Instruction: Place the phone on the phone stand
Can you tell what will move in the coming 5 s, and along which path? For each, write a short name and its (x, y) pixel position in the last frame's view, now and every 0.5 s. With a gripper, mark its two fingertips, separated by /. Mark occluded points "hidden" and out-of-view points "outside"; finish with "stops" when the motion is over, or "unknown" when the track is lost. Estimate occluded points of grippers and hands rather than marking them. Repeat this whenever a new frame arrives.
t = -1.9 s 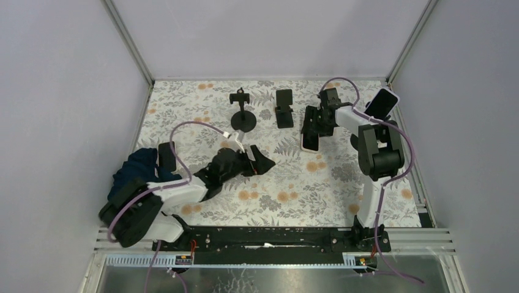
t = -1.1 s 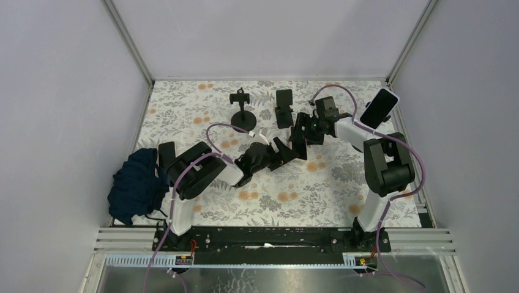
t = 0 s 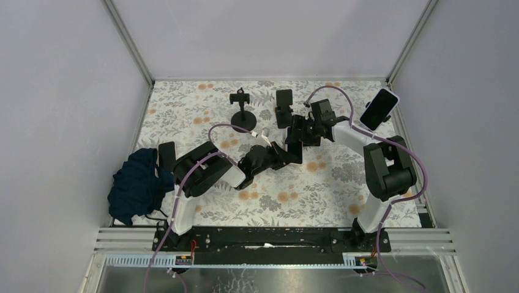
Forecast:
black phone with white edge: (295, 148) (296, 148) (297, 149) (294, 130) (284, 103) (282, 94) (282, 94) (283, 96) (286, 95) stops
robot's left gripper: (295, 156)/(296, 155) (297, 157)/(297, 156) (297, 157)/(298, 156) (282, 160)/(291, 158) (244, 139)/(261, 143) (198, 137)/(223, 144) (193, 145)/(218, 152) stops
robot's right gripper: (286, 142)/(302, 144) (285, 143)/(301, 145) (285, 143)/(301, 145) (284, 129)/(299, 129) (274, 92)/(290, 88) (272, 88)/(289, 82) (271, 89)/(288, 82) (274, 93)/(290, 86) stops

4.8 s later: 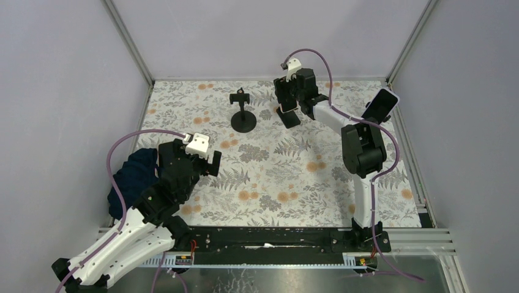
robot's left gripper: (195, 145)/(219, 153) (195, 145)/(219, 153) (195, 145)/(219, 153) (194, 145)/(219, 153) (195, 145)/(219, 153) (195, 145)/(219, 153) (195, 145)/(219, 154) (193, 144)/(217, 147) (166, 147)/(187, 140) (163, 151)/(182, 146) (157, 157)/(176, 151)
robot's right gripper: (276, 92)/(292, 85) (275, 92)/(291, 85) (276, 92)/(291, 85) (275, 92)/(291, 85) (274, 87)/(291, 80) (274, 86)/(292, 78) (273, 77)/(291, 69) (275, 104)/(288, 88) (288, 152)/(295, 137) stops

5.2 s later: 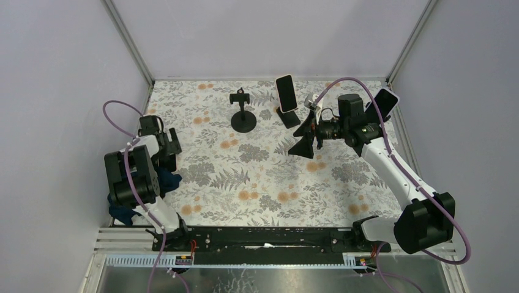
black phone with pink edge: (167, 156) (167, 155) (186, 156) (216, 162) (240, 170) (250, 172) (256, 172) (262, 165) (268, 157) (272, 151) (276, 161)
robot's left gripper: (156, 157)/(176, 151) (160, 154)/(176, 149) (182, 150)/(197, 145) (214, 157)/(227, 151) (238, 167)/(249, 158) (248, 169)/(258, 160) (250, 169)/(261, 161) (250, 157)/(263, 157) (256, 159)/(263, 170) (270, 153)/(271, 157) (275, 164)/(275, 164)
robot's right gripper: (289, 151)/(293, 134) (289, 151)/(293, 134) (287, 153)/(291, 138) (275, 161)/(282, 154) (259, 175)/(267, 172) (254, 176)/(261, 175) (259, 175)/(259, 175) (262, 162)/(263, 162) (278, 156)/(277, 155) (278, 157)/(278, 157) (281, 163)/(277, 155)

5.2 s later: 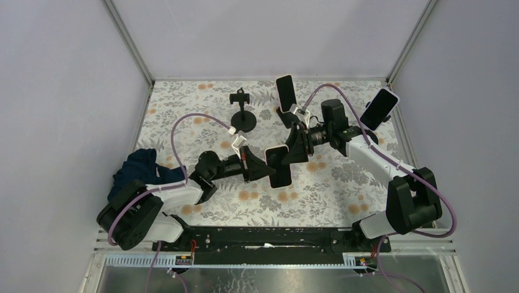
black phone with pink edge: (278, 166) (280, 169) (284, 167) (285, 165) (286, 164) (286, 163) (286, 163) (286, 163) (286, 158) (281, 157) (276, 156)
black round-base clamp stand: (242, 113) (242, 113) (242, 113) (242, 113) (242, 113) (242, 113) (246, 119) (252, 129) (255, 141) (256, 147) (258, 154)
robot's left gripper: (277, 168)/(277, 168) (266, 156)/(270, 164) (221, 129)/(236, 133) (218, 91)/(231, 91) (224, 93)/(233, 92) (229, 96)/(235, 96) (234, 98)/(234, 98) (241, 112)/(241, 112) (245, 124)/(245, 124) (251, 135)/(251, 135) (255, 140)/(255, 140)
robot's right gripper: (281, 162)/(278, 155) (281, 160)/(280, 158) (284, 157)/(284, 156) (286, 155)/(286, 154) (287, 154)/(286, 153) (287, 154)/(287, 152) (287, 153)/(287, 152) (288, 152)/(288, 151) (288, 148)/(288, 147) (289, 142)/(290, 142) (281, 147)/(282, 147)

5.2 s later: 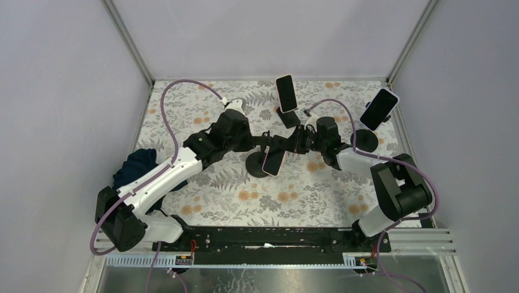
black phone with pink edge: (275, 155) (273, 154) (272, 153) (274, 154) (272, 155) (267, 155) (272, 156) (287, 153) (288, 143) (275, 142) (271, 145)
robot's left gripper: (254, 141)/(254, 141) (251, 138)/(251, 138) (247, 136)/(247, 136) (246, 136)/(246, 136) (244, 142)/(244, 142) (244, 142)/(244, 142) (240, 136)/(247, 136) (227, 141)/(243, 144) (246, 132)/(257, 145) (264, 135)/(269, 147) (271, 136)/(273, 144)
robot's right gripper: (280, 146)/(281, 147) (277, 145)/(279, 145) (275, 145)/(277, 145) (280, 144)/(281, 144) (276, 145)/(277, 145) (268, 145)/(270, 144) (270, 147)/(271, 146) (291, 145)/(292, 144) (292, 131)/(293, 129) (274, 132)/(273, 130) (271, 137)/(271, 135)

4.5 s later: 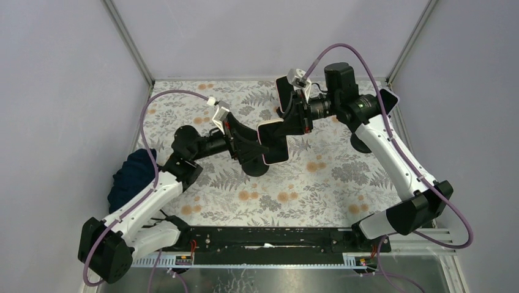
black phone with pink edge: (273, 142) (271, 146) (270, 146) (270, 147) (269, 149) (264, 149) stops
robot's left gripper: (265, 134)/(269, 146) (271, 136)/(273, 144) (277, 143)/(278, 147) (278, 145)/(278, 148) (278, 147)/(278, 148) (270, 149)/(271, 150) (270, 143)/(270, 144) (267, 134)/(269, 139) (267, 139)/(268, 143) (267, 141)/(268, 145) (267, 143)/(268, 144)
robot's right gripper: (273, 133)/(273, 131) (271, 137)/(270, 135) (270, 137)/(269, 135) (269, 137)/(269, 135) (270, 141)/(269, 133) (277, 157)/(275, 142) (270, 158)/(270, 155) (269, 159)/(269, 157) stops

